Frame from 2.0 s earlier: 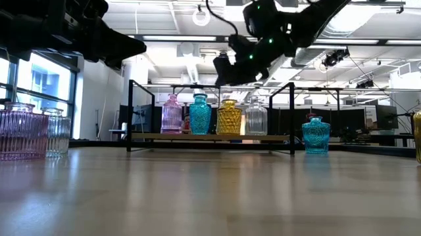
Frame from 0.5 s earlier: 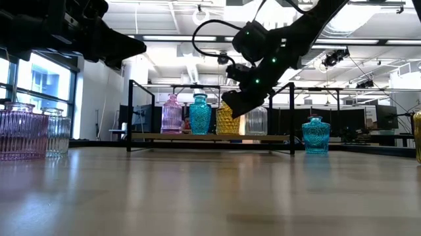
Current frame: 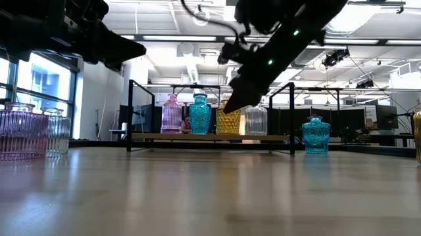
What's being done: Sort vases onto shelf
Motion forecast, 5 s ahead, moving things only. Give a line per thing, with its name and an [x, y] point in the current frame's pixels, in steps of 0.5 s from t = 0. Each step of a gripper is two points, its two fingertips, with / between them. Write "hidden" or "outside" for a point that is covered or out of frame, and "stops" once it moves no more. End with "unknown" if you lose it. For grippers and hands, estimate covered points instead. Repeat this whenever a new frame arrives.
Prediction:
teal cylindrical vase: hidden hidden hidden hidden hidden hidden hidden hidden [5, 95] [122, 88] [193, 89]
robot's left gripper: [145, 51]/[143, 49] [137, 55]/[134, 53] [75, 24]/[69, 21] outside outside outside outside outside [14, 46]/[11, 45] [159, 47]/[159, 47] [195, 71]/[196, 71]
robot's right gripper: [225, 112]/[225, 112] [211, 94]/[211, 94] [231, 88]/[231, 89] [231, 89]/[231, 89] [231, 89]/[231, 89] [231, 90]/[231, 90] [231, 90]/[231, 90] stops

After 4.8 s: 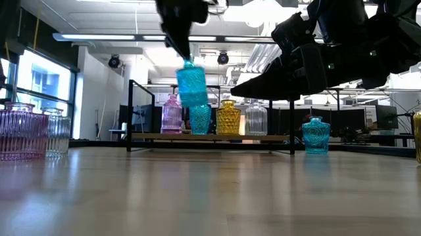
teal cylindrical vase: [191, 83] [195, 96] [198, 109] [199, 115] stops
robot's left gripper: [188, 61]/[188, 61] [195, 85]/[195, 85] [198, 96]/[198, 95] [197, 95]/[198, 95] [197, 75]/[198, 74] [191, 54]/[192, 54] [157, 31]/[157, 31] [153, 27]/[153, 27] stops
robot's right gripper: [231, 92]/[231, 93] [232, 93]/[231, 93] [233, 97]/[233, 97] [233, 99]/[233, 99] [234, 102]/[234, 102] [235, 114]/[235, 114] [199, 93]/[199, 93] [193, 112]/[194, 112] [197, 113]/[198, 113] stops

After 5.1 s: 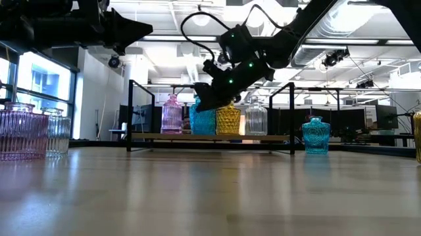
robot's right gripper: [196, 110]/[197, 110] [200, 87]/[202, 87] [197, 73]/[208, 74] [197, 87]/[209, 88] [195, 89]/[207, 92] [192, 96]/[203, 98] [193, 97]/[202, 98] [194, 97]/[203, 98] [195, 96]/[205, 98] [196, 95]/[206, 97] [199, 96]/[209, 98]

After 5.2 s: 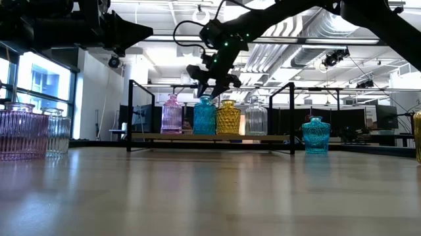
robot's left gripper: [153, 31]/[153, 31] [153, 31]/[153, 31] [153, 31]/[153, 31] [153, 31]/[153, 31] [153, 31]/[153, 31] [153, 31]/[153, 31] [153, 31]/[153, 31] [147, 27]/[147, 27] [124, 12]/[124, 11] outside outside
robot's right gripper: [199, 96]/[209, 98] [199, 96]/[209, 98] [199, 96]/[209, 98] [197, 96]/[207, 98] [197, 96]/[208, 99] [195, 97]/[209, 99] [195, 97]/[208, 99] [196, 99]/[210, 101] [195, 98]/[208, 99] [201, 102]/[214, 103] [199, 87]/[211, 88]

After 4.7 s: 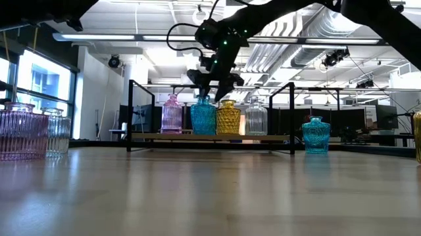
robot's left gripper: outside outside outside outside outside outside outside [110, 6]/[110, 6] stops
robot's right gripper: [201, 101]/[214, 101] [196, 75]/[205, 76] [212, 101]/[213, 100] [214, 107]/[214, 107] [212, 107]/[213, 107] [209, 106]/[209, 106] [198, 89]/[198, 89] [293, 42]/[293, 42] outside outside outside

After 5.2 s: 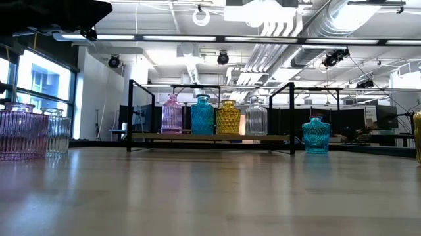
pink teardrop vase: hidden hidden [357, 75] [210, 81] [197, 122] [201, 125] [203, 127] stops
robot's left gripper: [112, 8]/[112, 8] [112, 8]/[112, 8] [112, 8]/[112, 8] [112, 8]/[112, 8] [112, 9]/[112, 8] [113, 9]/[112, 9] [113, 10]/[112, 10] [113, 11]/[112, 11] [113, 16]/[113, 16] [110, 21]/[110, 21] [143, 50]/[143, 49]
robot's right gripper: outside outside [372, 24]/[372, 25] [222, 53]/[222, 53] [204, 95]/[204, 95] [207, 99]/[207, 99] [208, 100]/[209, 101] [207, 95]/[210, 99] [220, 63]/[221, 64] [211, 72]/[211, 72] [250, 50]/[250, 50]

